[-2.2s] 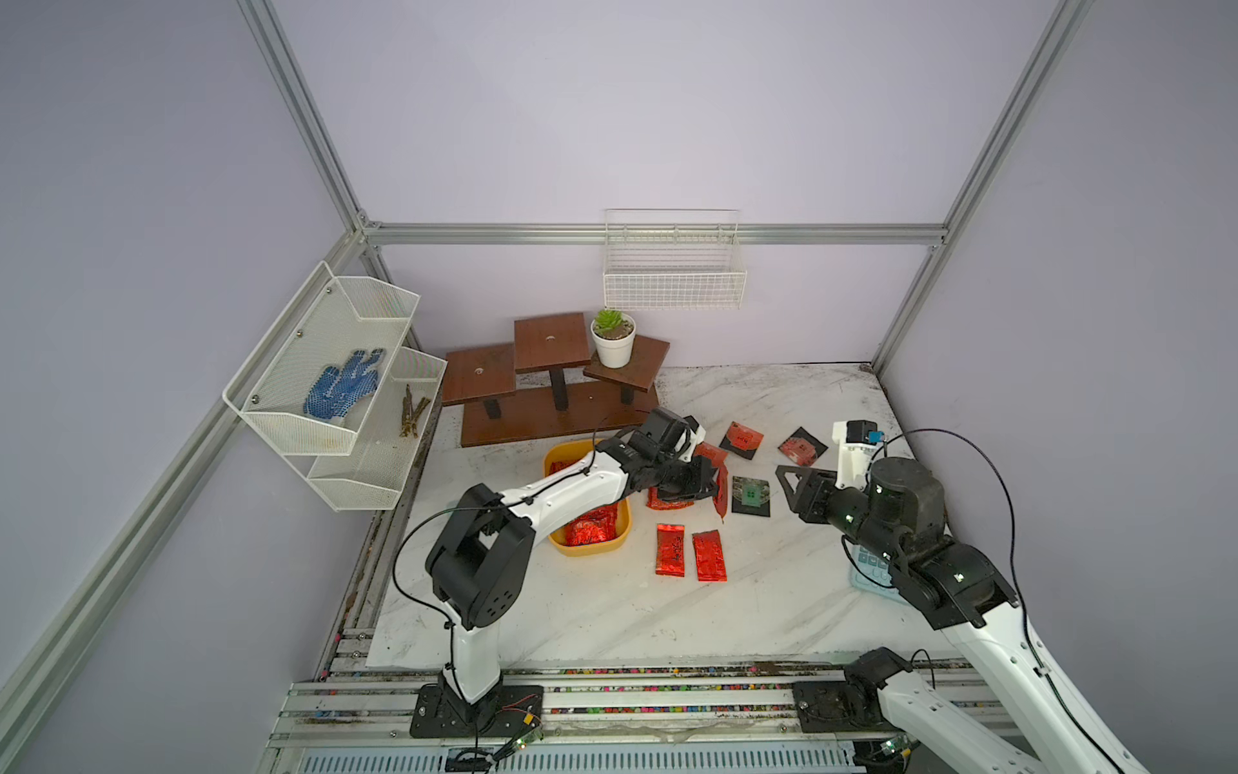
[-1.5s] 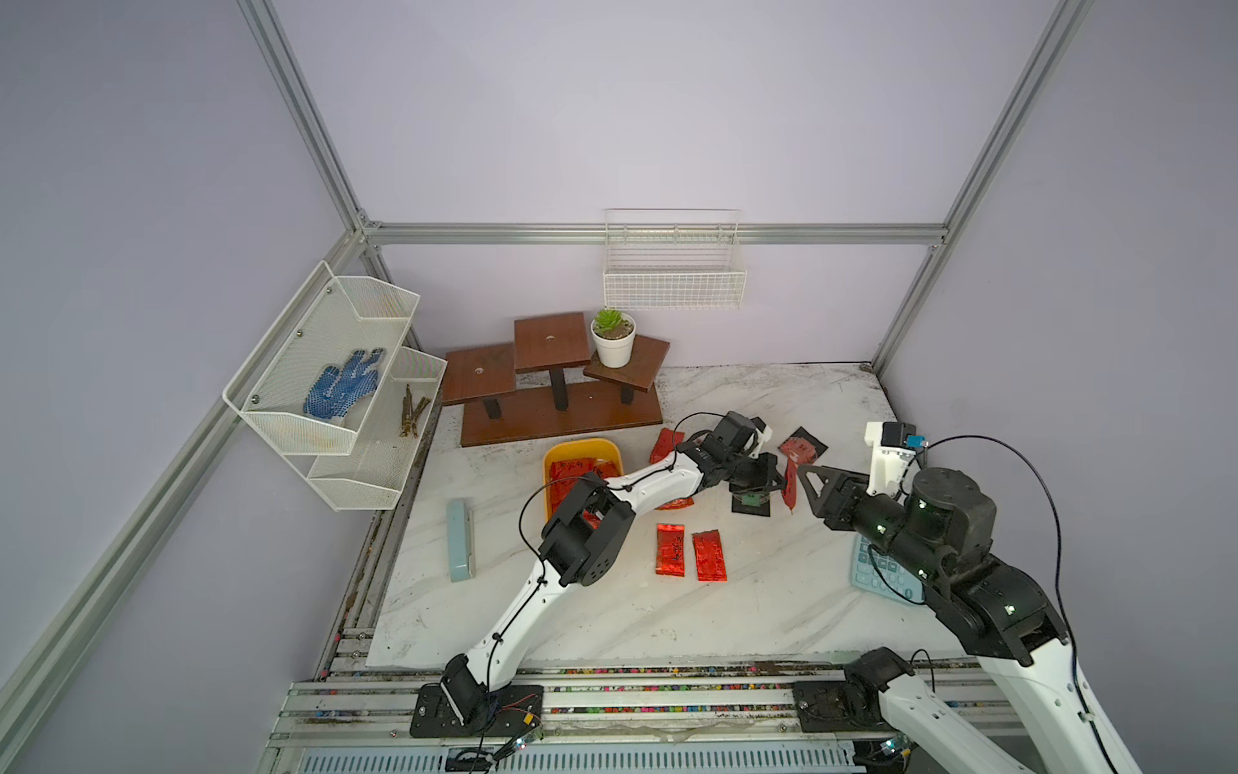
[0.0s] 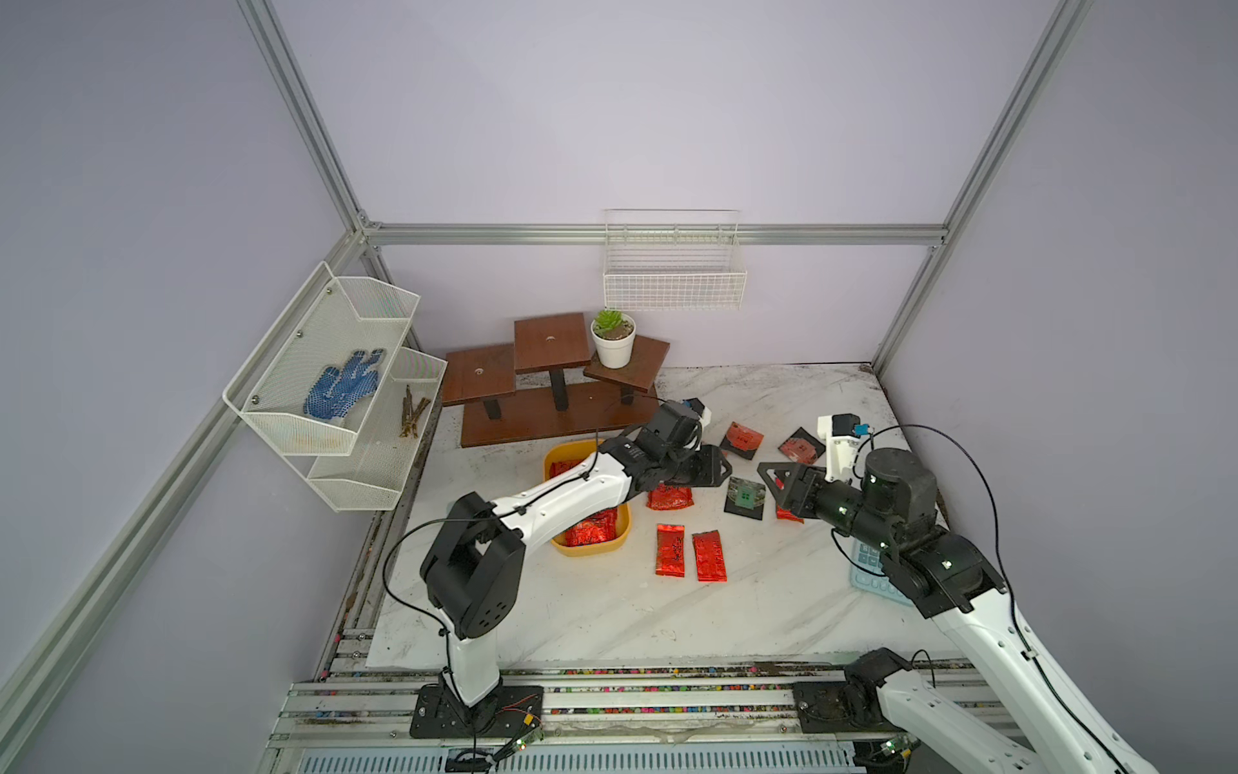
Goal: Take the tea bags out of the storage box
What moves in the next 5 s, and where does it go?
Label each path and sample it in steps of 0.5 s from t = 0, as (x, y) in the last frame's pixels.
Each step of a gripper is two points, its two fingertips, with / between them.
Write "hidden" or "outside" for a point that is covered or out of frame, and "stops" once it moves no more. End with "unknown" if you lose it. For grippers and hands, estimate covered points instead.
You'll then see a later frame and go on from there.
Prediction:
left gripper: (729, 476)/(727, 461) (629, 492)/(627, 477) (555, 513)/(553, 501) (546, 524)/(543, 513) (544, 525)/(542, 514) (544, 527)/(542, 516) (541, 531)/(539, 518) (536, 533)/(534, 519) (528, 527)/(524, 511) stops
right gripper: (758, 464)/(774, 495) (685, 472)/(695, 494) (613, 479)/(621, 496) (582, 494)/(592, 514) (579, 498)/(589, 519) (581, 500)/(591, 520) (587, 504)/(597, 524) (592, 510)/(603, 529) (586, 516)/(600, 535) (576, 518)/(594, 537) (576, 523)/(594, 543)

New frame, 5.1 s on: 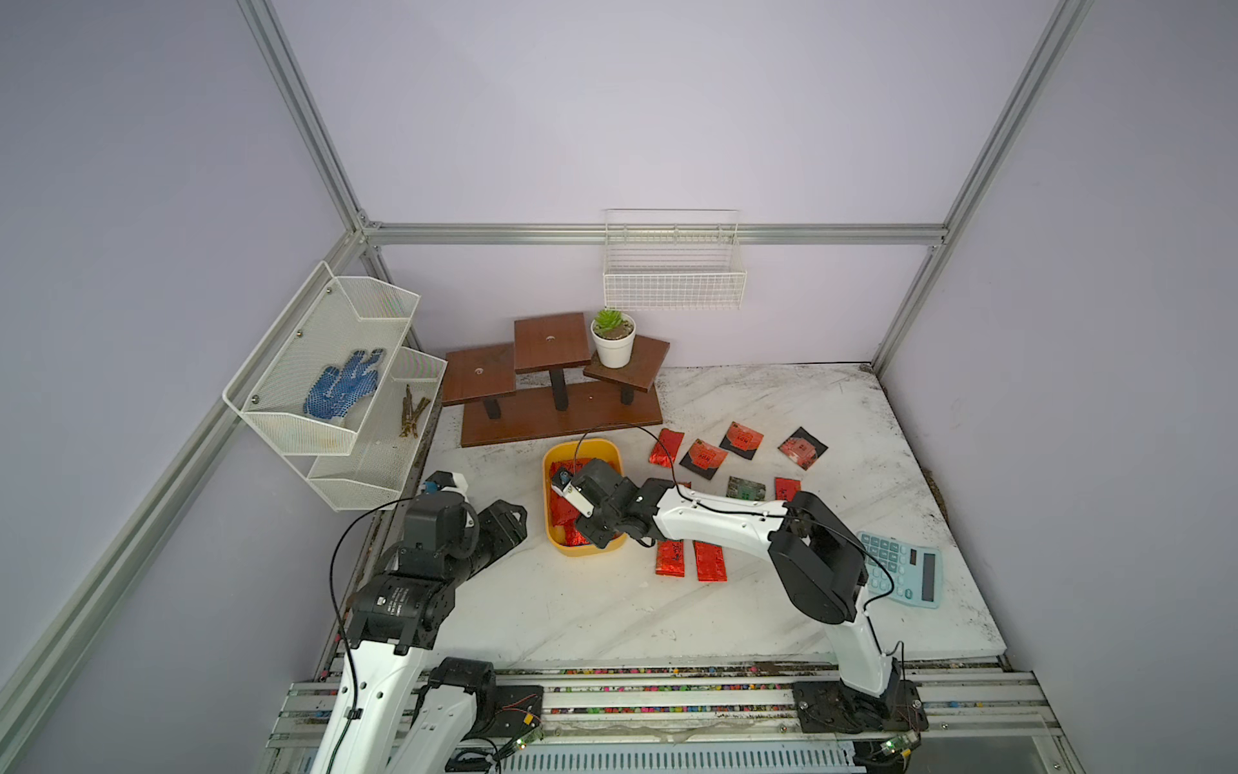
red tea bag: (578, 507) (578, 507) (578, 507) (577, 508) (576, 509) (574, 510) (569, 511) (563, 511) (584, 470) (680, 485) (737, 521)
left gripper: (526, 526)/(524, 509) (527, 526)/(525, 509) (528, 526)/(526, 509) (529, 526)/(528, 509) (530, 528)/(528, 511) (530, 528)/(528, 511) (530, 528)/(528, 511) (530, 528)/(526, 511) (534, 524)/(532, 509) (563, 526)/(560, 510) (592, 526)/(589, 509)
right gripper: (576, 524)/(594, 544) (574, 521)/(590, 540) (573, 519)/(586, 536) (574, 503)/(585, 519) (574, 503)/(585, 519) (576, 504)/(584, 519) (575, 505)/(580, 517) (576, 507)/(578, 513) (602, 468)/(604, 474) (696, 495)/(697, 500) (750, 535)/(749, 541)

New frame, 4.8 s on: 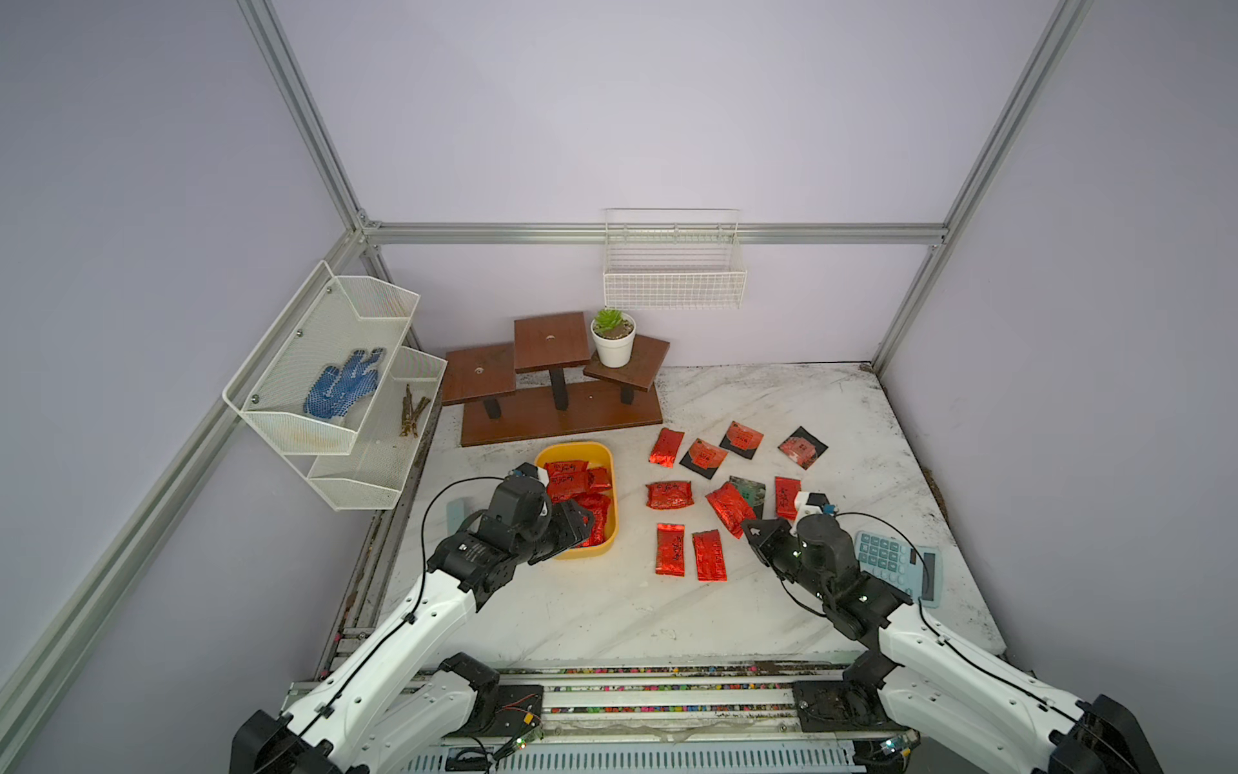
red tea bag: (731, 509) (745, 540) stops
red tea bag: (590, 480) (590, 480) (590, 480) (590, 480) (590, 480) (590, 480) (590, 480) (590, 480) (588, 481) (582, 482) (597, 455)
left gripper: (590, 528)/(588, 511) (594, 522)/(590, 507) (597, 514)/(593, 497) (576, 500)/(571, 485) (544, 505)/(539, 490) (538, 518)/(532, 504) stops
right gripper: (745, 522)/(745, 528) (758, 553)/(756, 559) (761, 544)/(758, 562) (741, 492)/(735, 517) (661, 450)/(663, 469) (594, 449)/(600, 467) (581, 457)/(586, 475) (579, 465)/(583, 484) (577, 471)/(581, 486) (581, 478)/(583, 486) (613, 443)/(615, 449)

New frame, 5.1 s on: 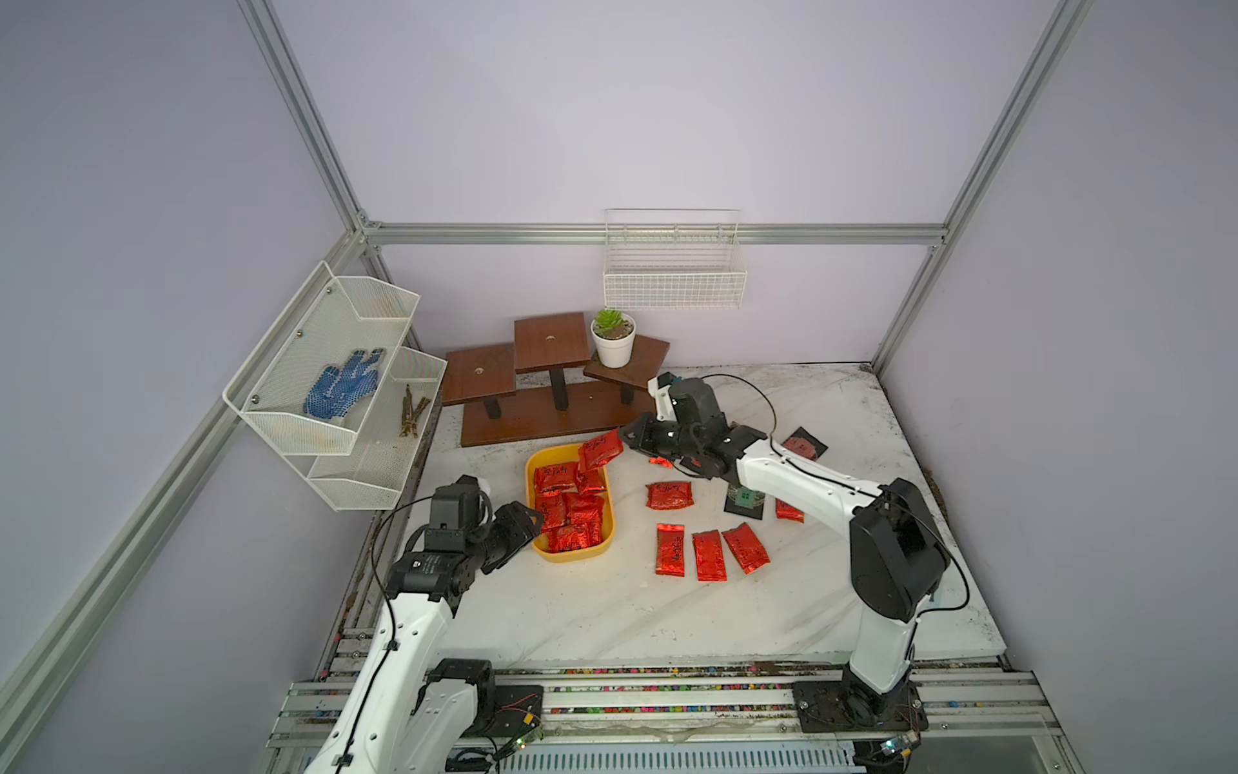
red tea bag: (602, 449) (681, 412) (698, 414) stops
left gripper: (540, 526)/(536, 511) (571, 519)/(565, 503) (573, 515)/(567, 499) (569, 517)/(563, 501) (582, 512)/(576, 497) (594, 508)/(588, 493) (594, 503)/(587, 486) (590, 499)/(583, 483) (589, 496)/(582, 480) (592, 494)/(584, 478) (590, 486)/(586, 480)
right gripper: (621, 433)/(623, 439) (704, 402)/(706, 408) (720, 402)/(722, 408) (720, 401)/(727, 418) (712, 412)/(719, 432) (702, 428)/(708, 450) (701, 446)/(708, 471) (700, 454)/(708, 481) stops

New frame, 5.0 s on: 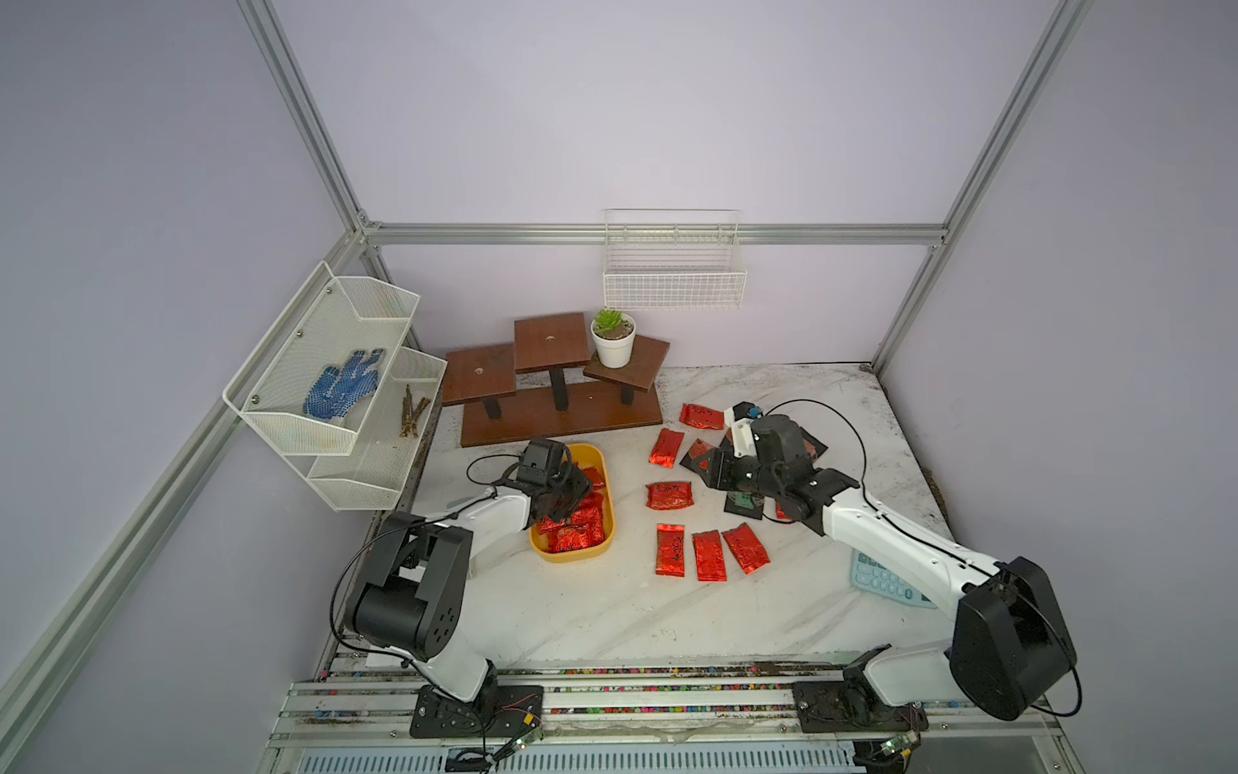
red tea bag: hidden (586, 476) (586, 461) (649, 478) (716, 497) (783, 525) (790, 544) stops
left gripper: (590, 486)/(586, 480) (590, 478)/(588, 472) (586, 468)/(582, 462) (644, 484)/(642, 479) (707, 502)/(707, 497) (773, 527)/(773, 522) (781, 550)/(781, 541) (771, 545)/(770, 527) (706, 510)/(704, 492) (615, 502)/(611, 486) (554, 517)/(550, 503)
right gripper: (698, 455)/(706, 484) (696, 455)/(704, 484) (696, 455)/(704, 484) (738, 434)/(746, 464) (775, 421)/(784, 452) (790, 435)/(802, 467) (791, 440)/(806, 473) (781, 436)/(796, 468) (742, 427)/(757, 455) (664, 454)/(675, 478) (598, 490)/(606, 512)

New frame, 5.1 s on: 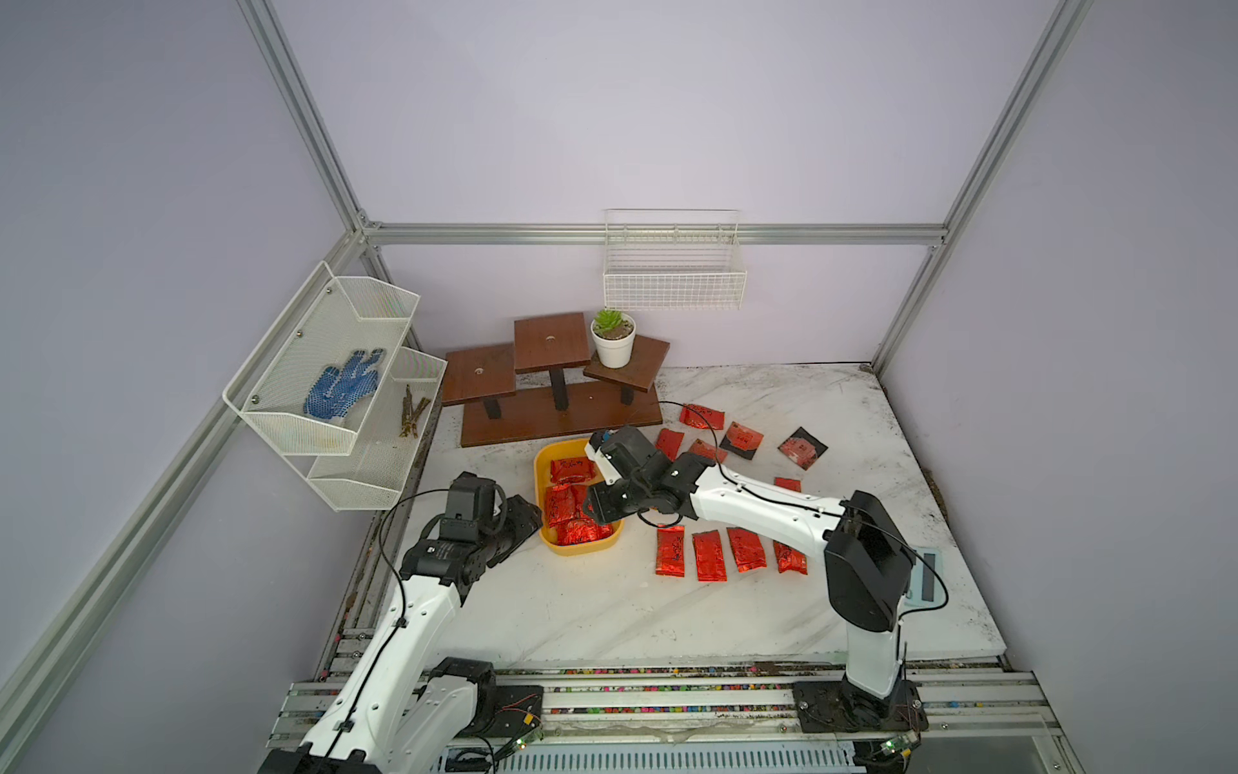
red tea bag: (576, 532) (576, 532) (576, 531) (575, 517) (621, 453) (718, 416) (749, 402) (756, 408) (758, 412) hidden hidden
left gripper: (542, 521)/(538, 507) (542, 524)/(538, 511) (542, 525)/(538, 511) (542, 526)/(539, 513) (552, 527)/(548, 513) (573, 527)/(569, 513) (573, 524)/(569, 510) (567, 523)/(563, 507) (558, 514)/(555, 500) (549, 509)/(544, 496) (539, 514)/(534, 501)
right gripper: (584, 497)/(592, 519) (583, 512)/(593, 531) (586, 519)/(593, 535) (592, 512)/(593, 518) (644, 452)/(646, 458) (737, 423)/(736, 429) (764, 409)/(762, 415) (774, 408)/(776, 420) (749, 405)/(753, 425) (680, 425)/(684, 445) (609, 466)/(616, 487)

